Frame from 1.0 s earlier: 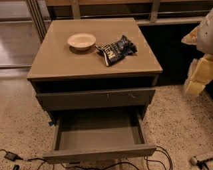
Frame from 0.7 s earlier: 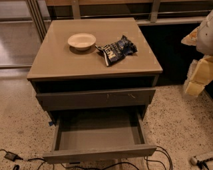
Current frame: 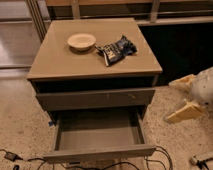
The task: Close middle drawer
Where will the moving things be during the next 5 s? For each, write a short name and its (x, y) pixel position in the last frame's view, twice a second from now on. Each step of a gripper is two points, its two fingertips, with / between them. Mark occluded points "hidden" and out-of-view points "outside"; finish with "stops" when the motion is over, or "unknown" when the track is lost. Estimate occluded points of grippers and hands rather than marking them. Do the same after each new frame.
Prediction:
robot gripper: (169, 84)/(164, 120) (152, 119)/(150, 129) (147, 128)/(147, 132) (142, 136)/(143, 139) (131, 154)/(131, 156) (128, 161)/(128, 163) (125, 161)/(125, 163) (123, 159)/(123, 161) (124, 160)/(124, 162) (122, 156)/(122, 158) (121, 154)/(121, 156)

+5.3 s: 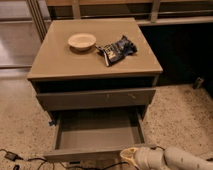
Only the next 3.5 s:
gray wooden drawer: (100, 134) (99, 131) (99, 126) (99, 121) (98, 120) (98, 119) (98, 118) (98, 117)
robot gripper: (120, 153)/(120, 155) (121, 148)/(116, 161) (115, 138)/(112, 148) (108, 128)/(108, 130) (107, 126)/(106, 128) (107, 124)/(106, 129) (109, 121)/(106, 137) (110, 119)/(105, 143)

